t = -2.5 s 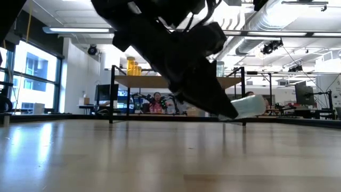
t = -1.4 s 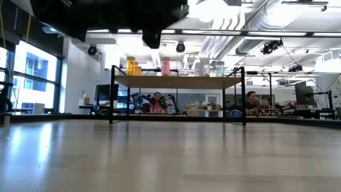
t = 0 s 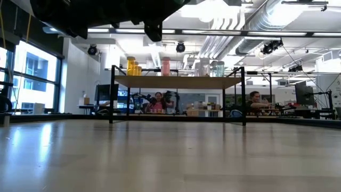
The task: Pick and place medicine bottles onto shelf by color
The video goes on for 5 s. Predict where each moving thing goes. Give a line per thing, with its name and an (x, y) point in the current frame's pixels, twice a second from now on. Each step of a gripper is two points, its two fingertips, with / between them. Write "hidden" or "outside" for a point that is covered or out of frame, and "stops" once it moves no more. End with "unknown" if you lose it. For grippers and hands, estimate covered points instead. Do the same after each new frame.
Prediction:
translucent green medicine bottle: (181, 1) (182, 3) (186, 4) (209, 13) (217, 20) (229, 46) (226, 37) (226, 54) (222, 65) (223, 67) (224, 67)
robot's left gripper: outside (192, 4)/outside (192, 17)/(191, 4) (192, 20)/(191, 5) (192, 20)/(191, 6) (192, 24)/(191, 10) (192, 24)/(191, 10) (191, 28)/(191, 15) stops
robot's right gripper: outside outside outside (216, 4)/(215, 7) (218, 13)/(221, 14) (226, 41)/(230, 42) (223, 24)/(227, 27) (225, 52)/(228, 53) (220, 60)/(223, 60) (221, 62)/(224, 62) (221, 63)/(225, 63)

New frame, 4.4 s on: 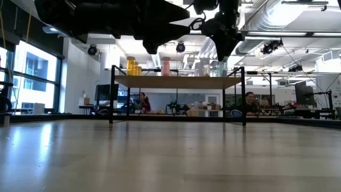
robot's left gripper: (191, 30)/(191, 16) (191, 30)/(191, 16) (191, 30)/(191, 16) (191, 29)/(191, 16) (191, 30)/(191, 16) (191, 33)/(191, 20) (185, 48)/(185, 37) (167, 33)/(163, 19) (165, 36)/(162, 23) stops
robot's right gripper: (221, 62)/(224, 62) (222, 63)/(225, 63) (221, 62)/(226, 63) (220, 62)/(225, 63) (220, 62)/(225, 63) (217, 51)/(222, 53) (184, 31)/(189, 35) (183, 50)/(189, 53) (186, 60)/(191, 63) stops

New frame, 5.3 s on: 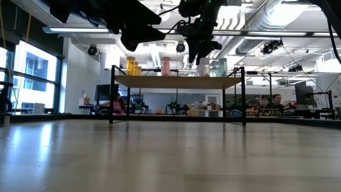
robot's left gripper: (165, 36)/(162, 23) (165, 34)/(161, 19) outside outside (81, 12)/outside (75, 34)/(56, 20) (78, 36)/(62, 22) (80, 36)/(64, 23) (82, 47)/(69, 38) (82, 47)/(69, 38) (81, 42)/(68, 32)
robot's right gripper: (190, 63)/(196, 65) (189, 58)/(194, 61) (199, 10)/(201, 16) (204, 4)/(203, 9) (242, 37)/(240, 43) (273, 38)/(266, 45) (287, 36)/(278, 43) (285, 51)/(276, 57) (287, 56)/(278, 62) stops

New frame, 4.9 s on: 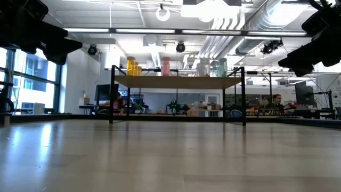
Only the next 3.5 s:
robot's left gripper: (81, 45)/(68, 35) (79, 26)/(66, 12) stops

